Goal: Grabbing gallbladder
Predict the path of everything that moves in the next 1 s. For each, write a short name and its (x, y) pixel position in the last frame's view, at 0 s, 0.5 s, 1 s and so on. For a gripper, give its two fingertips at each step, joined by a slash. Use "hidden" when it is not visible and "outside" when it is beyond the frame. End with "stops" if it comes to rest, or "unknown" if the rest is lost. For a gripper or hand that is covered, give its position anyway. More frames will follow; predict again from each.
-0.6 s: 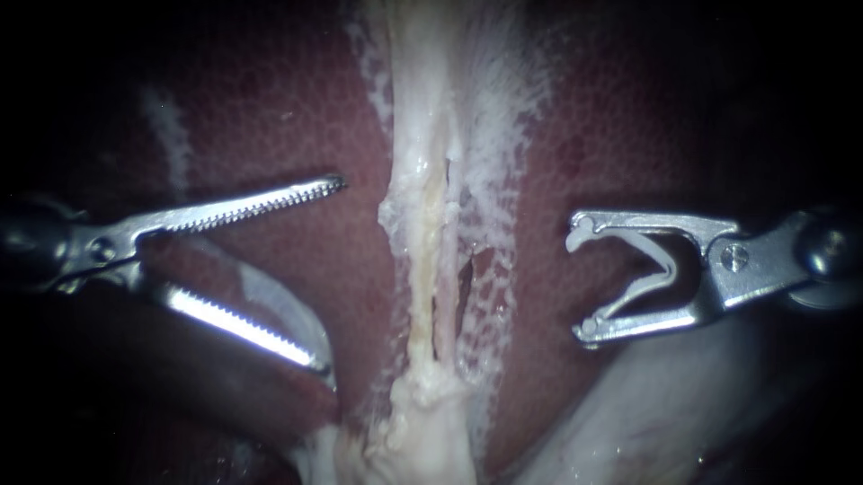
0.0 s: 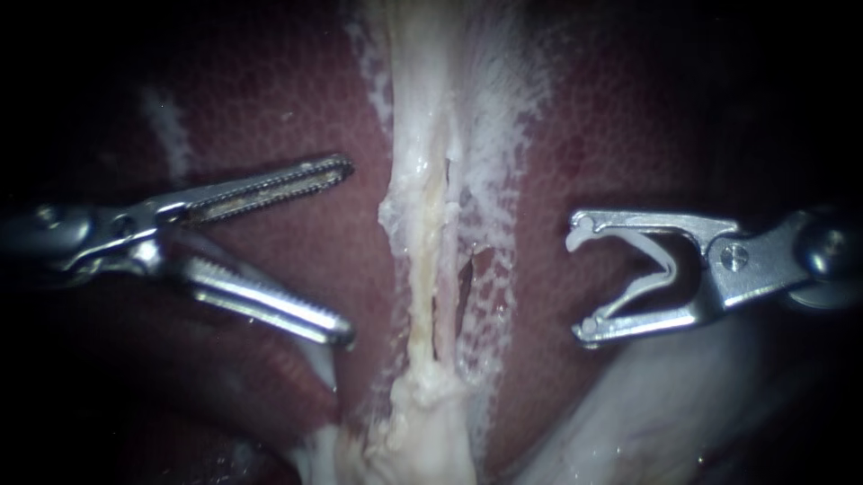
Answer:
left gripper: (351, 164)/(352, 338) (395, 170)/(405, 313) (409, 201)/(421, 309)

